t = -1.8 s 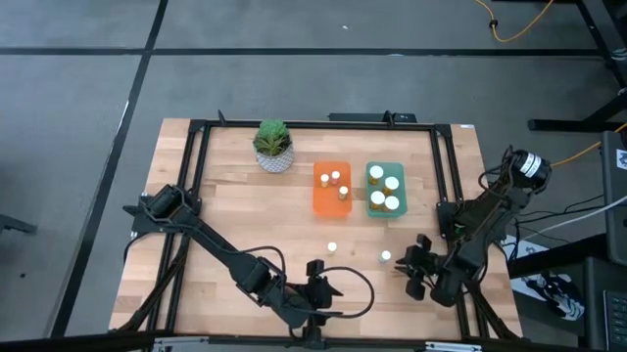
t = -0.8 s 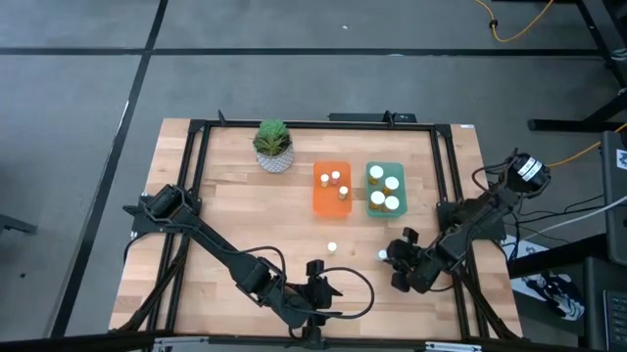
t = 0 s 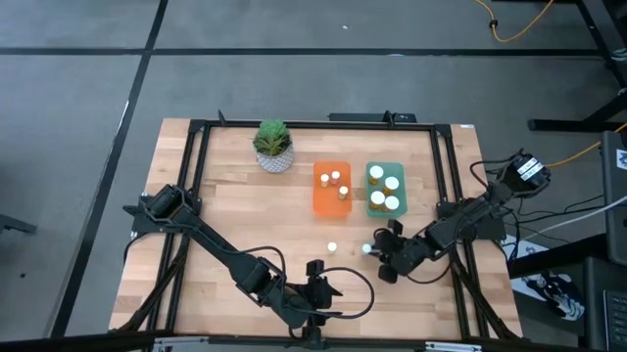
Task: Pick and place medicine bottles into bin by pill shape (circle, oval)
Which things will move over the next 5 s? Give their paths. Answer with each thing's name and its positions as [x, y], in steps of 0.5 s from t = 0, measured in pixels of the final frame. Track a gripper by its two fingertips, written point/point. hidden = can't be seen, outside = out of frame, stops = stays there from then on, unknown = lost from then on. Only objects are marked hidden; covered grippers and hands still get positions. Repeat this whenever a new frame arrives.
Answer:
robot's left gripper: [342, 296]/[341, 312] [342, 296]/[341, 312] [342, 295]/[341, 311] [342, 293]/[342, 309] [345, 286]/[346, 301] [350, 274]/[351, 289] [351, 270]/[353, 285] [354, 262]/[357, 277] [336, 255]/[340, 267] [324, 242]/[325, 254] [323, 237]/[323, 250]
robot's right gripper: [370, 254]/[371, 249] [365, 250]/[366, 245] [372, 256]/[373, 251] [380, 255]/[378, 249] [387, 230]/[385, 224] [392, 211]/[390, 206] [393, 202]/[393, 197] [392, 195]/[392, 190] stops

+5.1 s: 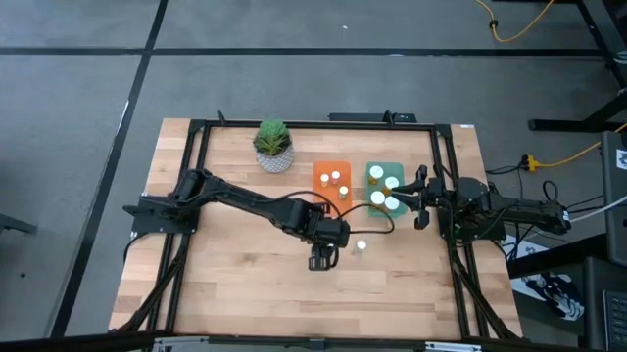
robot's left gripper: [326, 235]/[326, 248] [329, 237]/[329, 249] [329, 243]/[329, 255] [335, 243]/[335, 255] [335, 244]/[335, 253] [339, 219]/[341, 227] [335, 185]/[338, 192] [328, 190]/[329, 197] [317, 193]/[318, 200] [321, 200]/[322, 208] [325, 186]/[327, 193]

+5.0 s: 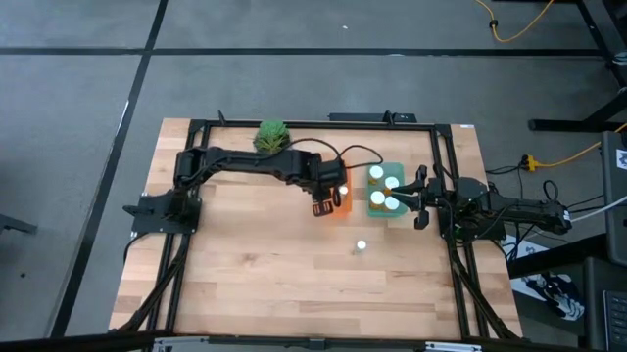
robot's left gripper: [325, 186]/[327, 193] [324, 193]/[326, 200] [324, 194]/[325, 201] [324, 196]/[325, 203] [324, 196]/[325, 203] [323, 194]/[326, 206] [343, 189]/[347, 203] [361, 217]/[366, 231] [359, 233]/[363, 249] [355, 230]/[359, 245] [362, 234]/[364, 249]

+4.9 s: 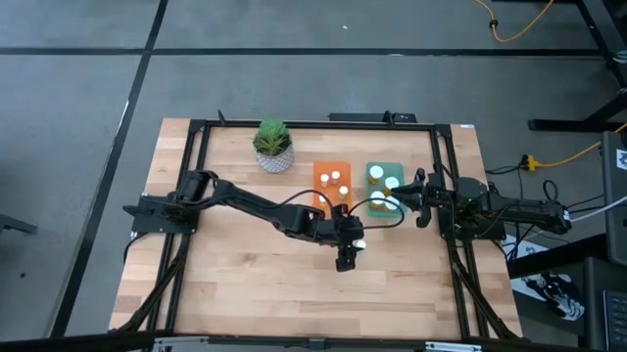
small white-capped medicine bottle: [360, 247] hidden hidden hidden hidden hidden hidden hidden hidden hidden [327, 190]
robot's left gripper: [360, 233]/[362, 248] [370, 231]/[371, 247] [373, 234]/[374, 250] [362, 237]/[362, 252] [362, 239]/[362, 254] [362, 240]/[361, 252] [366, 231]/[366, 238] [339, 198]/[340, 205] [311, 182]/[312, 189] [288, 168]/[290, 175] [335, 192]/[338, 198]

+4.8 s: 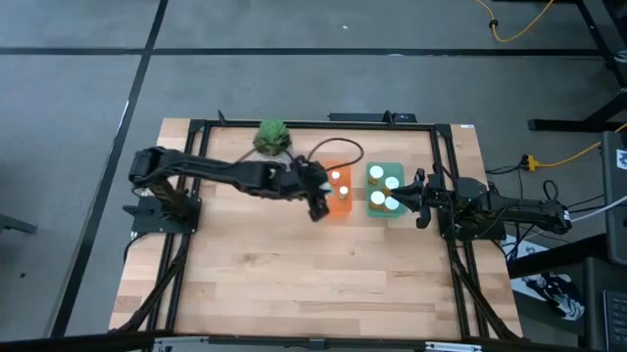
small white-capped medicine bottle: [327, 190] hidden hidden hidden hidden hidden hidden hidden hidden hidden [336, 205]
robot's left gripper: [322, 184]/[325, 190] [336, 195]/[338, 201] [335, 198]/[337, 204] [335, 196]/[337, 202] [336, 197]/[338, 205] [336, 198]/[339, 206] [336, 198]/[339, 206] [336, 197]/[339, 208] [348, 188]/[353, 201] [334, 193]/[339, 207] [287, 188]/[287, 204]

